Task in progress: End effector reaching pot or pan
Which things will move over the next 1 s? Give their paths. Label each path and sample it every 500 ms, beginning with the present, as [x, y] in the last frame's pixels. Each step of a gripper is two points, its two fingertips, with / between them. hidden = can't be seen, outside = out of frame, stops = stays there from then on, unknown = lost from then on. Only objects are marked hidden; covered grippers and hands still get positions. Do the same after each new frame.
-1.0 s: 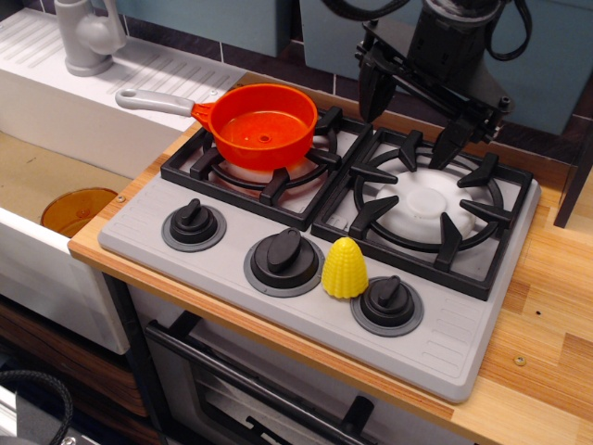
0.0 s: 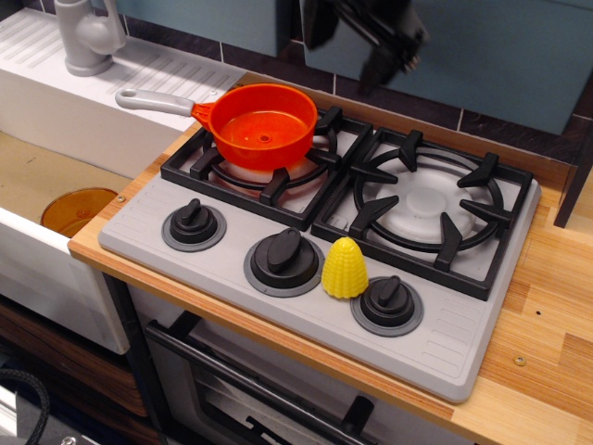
black robot gripper: [311, 48]/[363, 94] [298, 102]/[349, 155] [282, 151]/[332, 204]

